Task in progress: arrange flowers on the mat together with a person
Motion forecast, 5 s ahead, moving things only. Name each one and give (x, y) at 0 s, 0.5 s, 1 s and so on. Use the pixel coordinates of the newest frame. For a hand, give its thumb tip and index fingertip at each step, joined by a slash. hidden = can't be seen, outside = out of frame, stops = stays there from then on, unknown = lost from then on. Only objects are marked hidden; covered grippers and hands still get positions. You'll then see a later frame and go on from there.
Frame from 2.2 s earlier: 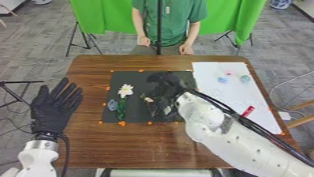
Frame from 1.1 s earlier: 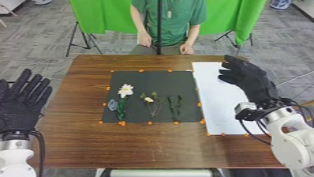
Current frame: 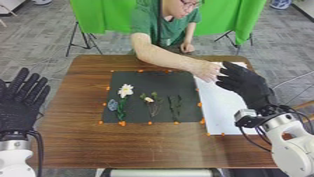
left robot hand: (0, 80)/(25, 69) (1, 80)/(26, 69) (0, 80)/(25, 69) (0, 81)/(25, 69) (1, 81)/(26, 70) (3, 82)/(29, 71) (5, 83)/(31, 72) (8, 83)/(33, 72) (11, 84)/(35, 73) (11, 84)/(36, 73) (14, 84)/(38, 74)
right robot hand: (216, 83)/(223, 62) (213, 86)/(219, 65) (212, 87)/(217, 67) (210, 88)/(215, 68) (215, 85)/(218, 67) (231, 77)/(235, 61) (237, 79)/(245, 63) (238, 86)/(244, 72) (238, 87)/(242, 76) (217, 83)/(218, 73) (184, 85)/(183, 75)
human hand on the left: (216, 79)/(223, 74) (204, 75)/(208, 71) (172, 72)/(176, 71) (146, 64)/(150, 65) (145, 37)/(146, 41) (148, 39)/(146, 43) stops

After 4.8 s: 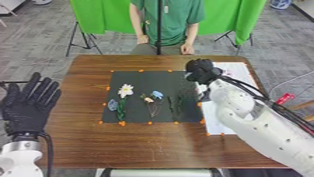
teal flower: (189, 76) (179, 91) (178, 92) (178, 95) stops
pink flower: (229, 73) (229, 73) (229, 73) (229, 73) (229, 73) hidden hidden hidden hidden hidden (185, 104)
left robot hand: (13, 84)/(37, 73) (15, 85)/(39, 75) (15, 86)/(39, 75) (14, 87)/(38, 76) (14, 88)/(37, 77) (9, 85)/(33, 74) (5, 82)/(30, 71) (3, 81)/(28, 70) (3, 81)/(28, 70) (6, 81)/(32, 71) (7, 81)/(32, 70)
right robot hand: (187, 79)/(187, 69) (178, 95)/(177, 85) (177, 97)/(175, 87) (176, 94)/(175, 81) (175, 91)/(176, 75) (191, 84)/(196, 67) (207, 78)/(216, 58) (210, 77)/(220, 56) (205, 79)/(213, 59) stops
human hand on the left: (148, 39)/(146, 43) (148, 39)/(146, 43) (148, 39)/(146, 43) (148, 39)/(146, 43) (148, 39)/(146, 43) (156, 38)/(154, 42) (164, 36)/(163, 42) (189, 49)/(189, 54) (226, 70)/(228, 75) (198, 93)/(199, 99) (195, 71)/(197, 76)

